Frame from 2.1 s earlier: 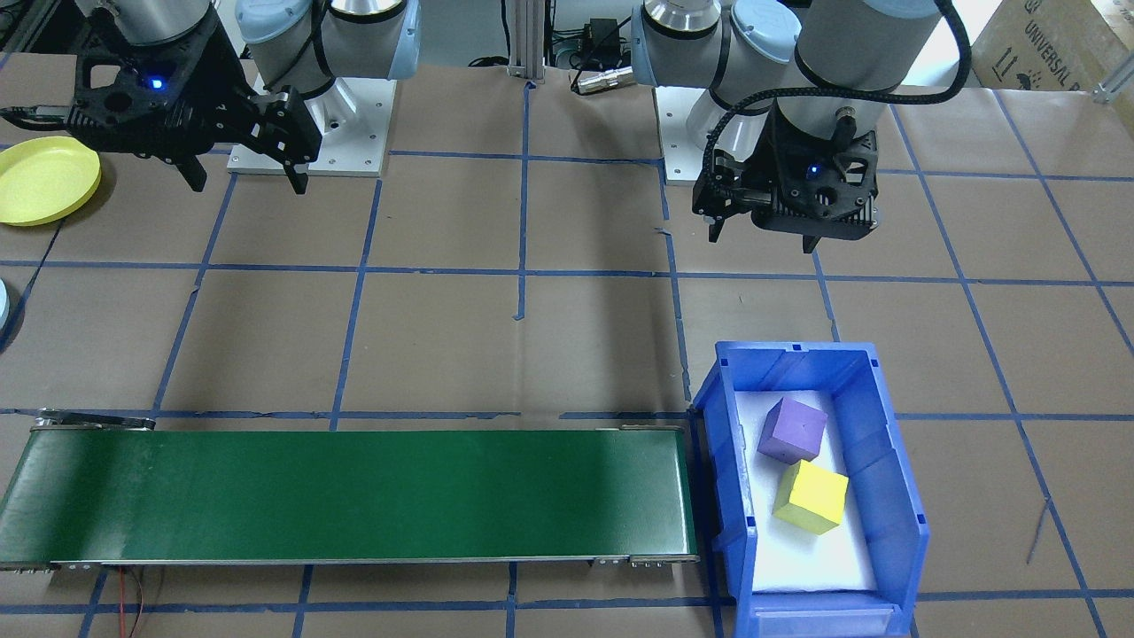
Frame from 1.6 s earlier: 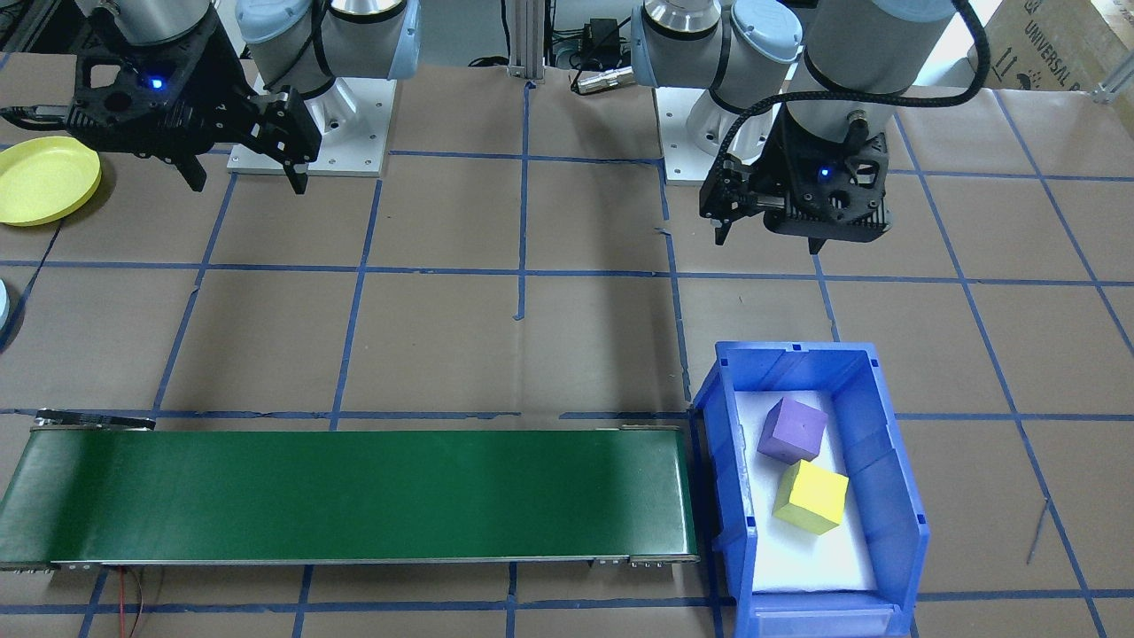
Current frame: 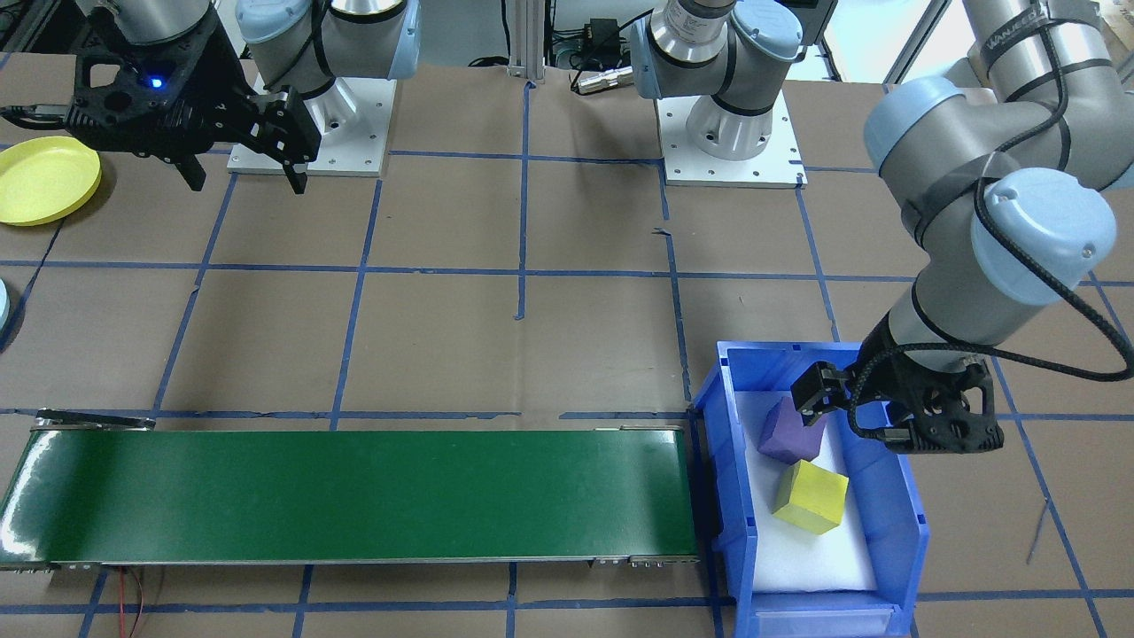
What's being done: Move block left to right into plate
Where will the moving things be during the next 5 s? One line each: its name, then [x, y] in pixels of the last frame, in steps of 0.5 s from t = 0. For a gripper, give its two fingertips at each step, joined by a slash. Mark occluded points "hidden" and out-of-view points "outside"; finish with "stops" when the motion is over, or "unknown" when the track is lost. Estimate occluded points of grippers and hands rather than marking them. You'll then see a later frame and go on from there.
yellow block: [811, 496] [811, 496] [811, 496] [811, 496] [811, 496] [811, 496] [816, 502] [830, 519] [831, 482] [812, 446] [715, 443]
right gripper: [810, 424]/[905, 445] [800, 453]/[884, 478] [789, 483]/[862, 510] [786, 486]/[850, 516] [784, 485]/[845, 514] [782, 488]/[842, 514] [787, 493]/[845, 518] [804, 507]/[860, 532] [813, 469]/[865, 492] [800, 432]/[849, 453] [701, 429]/[749, 447]

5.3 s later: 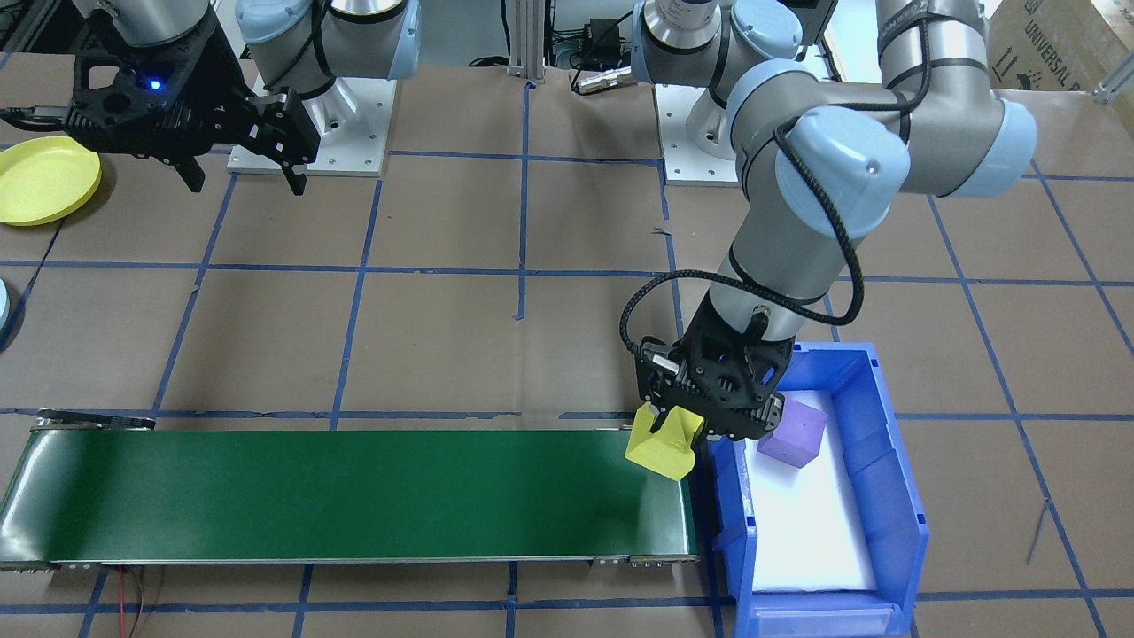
yellow block: [664, 441] [663, 459] [661, 477] [648, 484] [631, 487] [609, 489] [581, 489] [553, 489] [525, 489] [497, 489] [469, 489]
right gripper: [650, 427]/[698, 445] [648, 446]/[696, 465] [646, 465]/[693, 485] [644, 463]/[705, 487] [642, 454]/[722, 483] [688, 437]/[780, 467] [791, 412]/[887, 438] [802, 406]/[892, 436] [787, 409]/[869, 444] [775, 415]/[851, 451] [767, 420]/[835, 454]

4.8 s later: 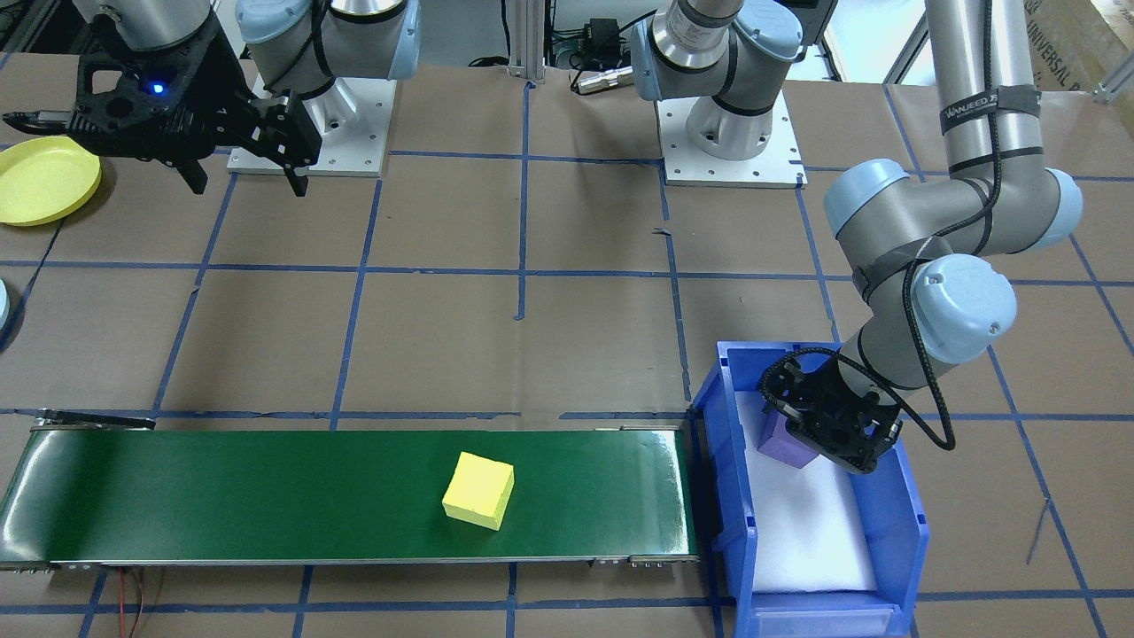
yellow block: [478, 489] [449, 490] [420, 491] [392, 491] [363, 491] [332, 491] [302, 491] [271, 491] [241, 491] [211, 491] [180, 491]
purple block: [792, 431] [792, 431] [796, 429] [812, 424] [801, 424] [733, 435] [664, 447] [614, 454] [585, 455] [556, 455] [526, 455]
left gripper: [198, 193]/[301, 197] [198, 193]/[301, 197] [197, 194]/[300, 197] [194, 195]/[297, 198] [182, 224]/[273, 223] [152, 312]/[203, 304] [121, 399]/[133, 384] [112, 456]/[101, 435] [127, 475]/[114, 454] [142, 494]/[126, 472] [151, 506]/[135, 482]
right gripper: [767, 418]/[838, 455] [765, 423]/[829, 452] [769, 422]/[828, 445] [786, 405]/[849, 429] [778, 397]/[845, 422] [717, 408]/[788, 435] [655, 419]/[731, 447] [633, 401]/[713, 429] [657, 349]/[742, 376] [681, 297]/[771, 322] [701, 252]/[796, 274]

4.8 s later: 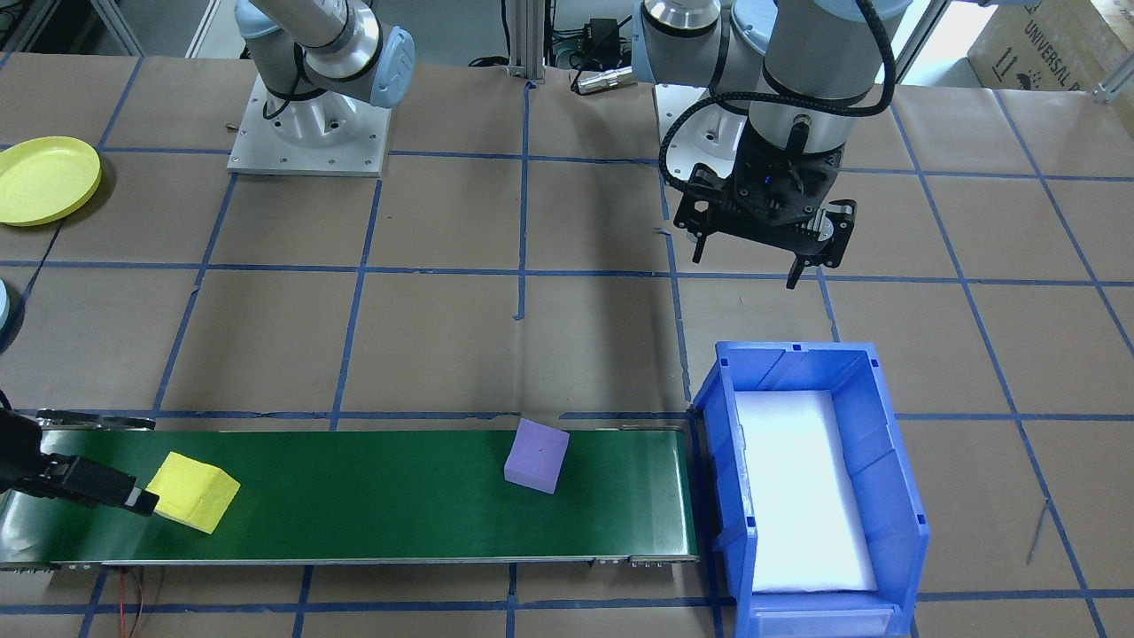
yellow block: [191, 491] [157, 490] [117, 482] [63, 458] [25, 441] hidden hidden [30, 184] stops
purple block: [537, 455] [506, 455] [475, 456] [446, 457] [416, 457] [386, 457] [357, 457] [328, 457] [299, 457] [269, 457] [238, 458]
left gripper: [152, 507]/[135, 484] [147, 506]/[135, 479] [126, 497]/[118, 468] [69, 472]/[63, 443] [28, 454]/[25, 425] outside outside [30, 170]/[18, 181] outside outside outside
right gripper: [696, 262]/[790, 287] [711, 233]/[806, 249] [721, 218]/[816, 227] [719, 236]/[813, 245] [718, 249]/[812, 257] [721, 250]/[815, 259] [717, 249]/[811, 259] [712, 248]/[806, 259] [706, 247]/[800, 259] stops

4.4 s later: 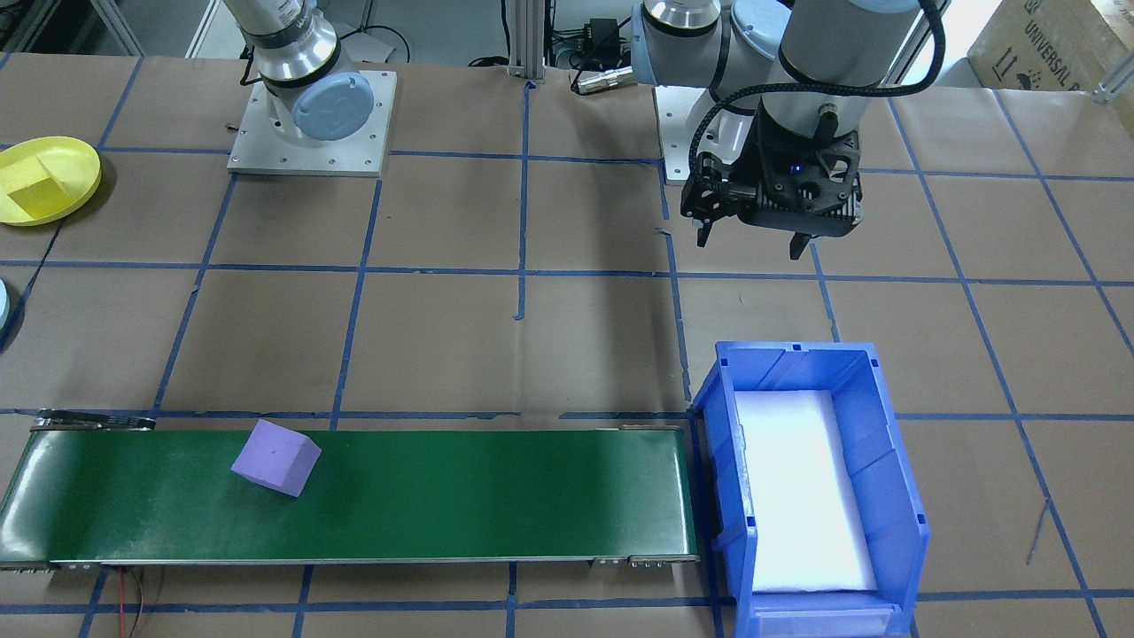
purple block: [275, 457] [243, 458] [212, 458] [182, 459] [155, 458] [129, 457] hidden hidden hidden hidden hidden
left gripper: outside outside outside [119, 459]/[105, 437] [131, 470]/[119, 442] [144, 481]/[133, 448] outside outside outside outside outside

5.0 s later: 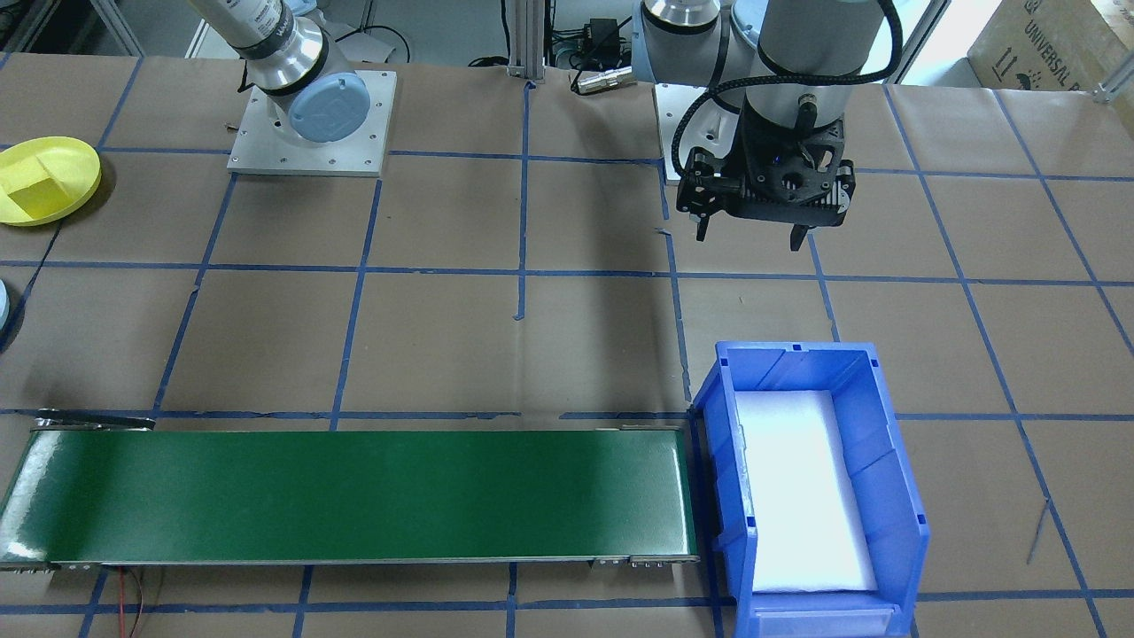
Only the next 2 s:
left gripper: outside outside outside [165, 221]/[266, 226] [206, 212]/[309, 215]

